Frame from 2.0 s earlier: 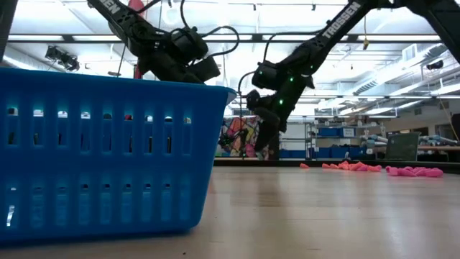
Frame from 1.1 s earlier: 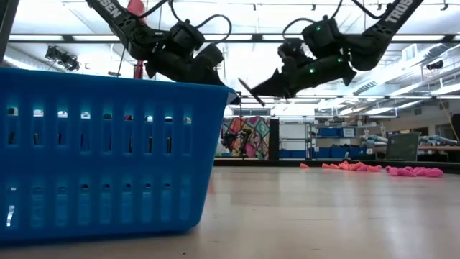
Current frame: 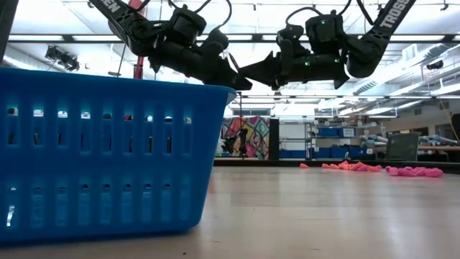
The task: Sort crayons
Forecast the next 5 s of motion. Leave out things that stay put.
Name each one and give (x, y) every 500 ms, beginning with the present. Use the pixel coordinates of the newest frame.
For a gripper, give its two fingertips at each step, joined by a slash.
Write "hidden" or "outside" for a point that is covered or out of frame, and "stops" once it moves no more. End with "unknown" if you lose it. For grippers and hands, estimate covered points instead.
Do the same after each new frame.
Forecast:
brown crayon: (238, 70) (236, 77) hidden hidden hidden (164, 75) (155, 74) (126, 60) (102, 89) (58, 208) (62, 208)
robot's left gripper: (251, 86)/(251, 85) (248, 92)/(248, 91) (208, 107)/(208, 106) (163, 128)/(163, 127) (157, 101)/(157, 98) (157, 100)/(156, 97) (156, 105)/(155, 102) (94, 110)/(93, 101) (30, 125)/(22, 115) (18, 139)/outside (160, 69)/(150, 61)
robot's right gripper: (239, 71)/(239, 71) (241, 74)/(241, 76) (264, 110)/(265, 111) (265, 131)/(266, 132) (266, 133)/(267, 133) (269, 140)/(270, 140) (266, 137)/(266, 137) (270, 140)/(271, 142) (273, 142)/(273, 144) (272, 142)/(272, 143) (272, 138)/(271, 139)

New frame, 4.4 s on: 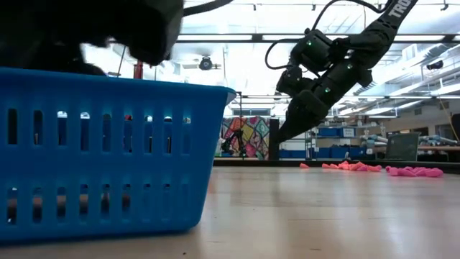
blue plastic basket: (109, 155) (105, 156) (101, 156) stops
robot's left gripper: outside (142, 77)/(129, 67) (151, 131)/(144, 132) (171, 133)/(166, 131) (173, 132)/(169, 127) (166, 130)/(165, 124) (144, 156)/(143, 155) (149, 159)/(147, 159) (148, 162)/(146, 163) (143, 178)/(141, 180) (153, 178)/(153, 179)
robot's right gripper: (273, 143)/(273, 143) (273, 142)/(272, 143) (260, 94)/(260, 93) (257, 74)/(259, 73) (263, 72)/(266, 70) (266, 56)/(269, 55) (277, 17)/(280, 16) (276, 17)/(279, 17) (274, 21)/(277, 21) stops

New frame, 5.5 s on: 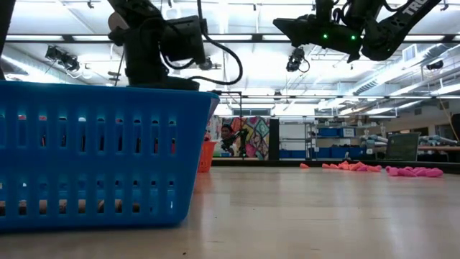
robot's left gripper: (160, 159)/(160, 159) (156, 160)/(156, 161) (149, 165)/(148, 165) (151, 165)/(150, 166) (145, 175)/(144, 176) (146, 175)/(144, 177) (147, 176)/(146, 176) (154, 170)/(154, 171) (156, 167)/(156, 167) (166, 122)/(166, 120) (163, 75)/(163, 70)

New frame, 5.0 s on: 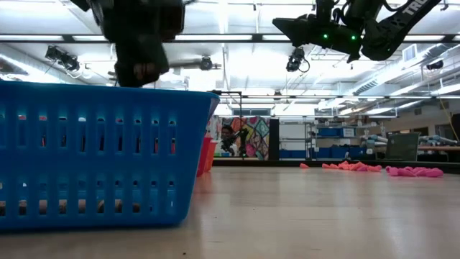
brown crayon: (143, 70) (112, 78) (84, 147) (72, 191) stops
robot's left gripper: (163, 75)/(163, 70) (128, 86)/(128, 78) (100, 114)/(101, 104) (82, 98)/(86, 74) (146, 108)/(146, 103) (174, 95)/(173, 95) (200, 35)/(201, 32) (187, 27)/(188, 25) (184, 34)/(186, 32) (174, 16)/(175, 14) (168, 36)/(168, 34)
robot's right gripper: (272, 21)/(275, 21) (273, 22)/(276, 22) (273, 22)/(276, 22) (271, 25)/(273, 25) (269, 29)/(271, 29) (278, 23)/(281, 25) (274, 42)/(277, 47) (303, 25)/(305, 30) (306, 29)/(307, 35) (322, 12)/(325, 17) (330, 32)/(332, 37)

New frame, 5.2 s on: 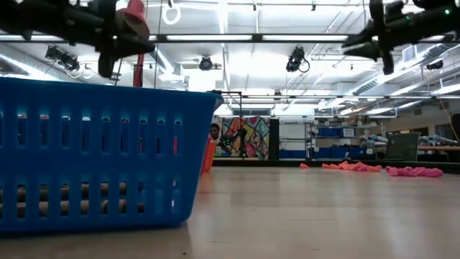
robot's left gripper: (155, 47)/(156, 44) (144, 76)/(145, 74) (142, 82)/(143, 80) (142, 82)/(143, 80) (143, 81)/(144, 79) (143, 81)/(143, 79) (143, 81)/(143, 79) (143, 81)/(143, 79) (143, 81)/(143, 79) (143, 81)/(143, 79) (134, 64)/(134, 62)
robot's right gripper: (340, 45)/(342, 51) (341, 54)/(342, 61) (341, 53)/(342, 61) (341, 48)/(342, 55) (338, 60)/(339, 66) (340, 55)/(339, 60) (341, 64)/(341, 69) (346, 75)/(347, 79) stops

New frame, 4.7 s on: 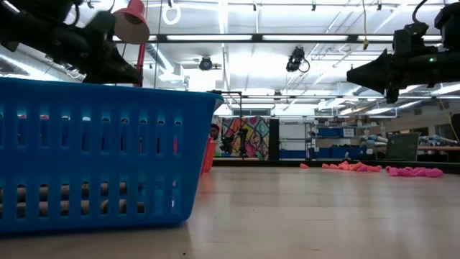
robot's left gripper: (142, 80)/(143, 78) (127, 71)/(126, 70) stops

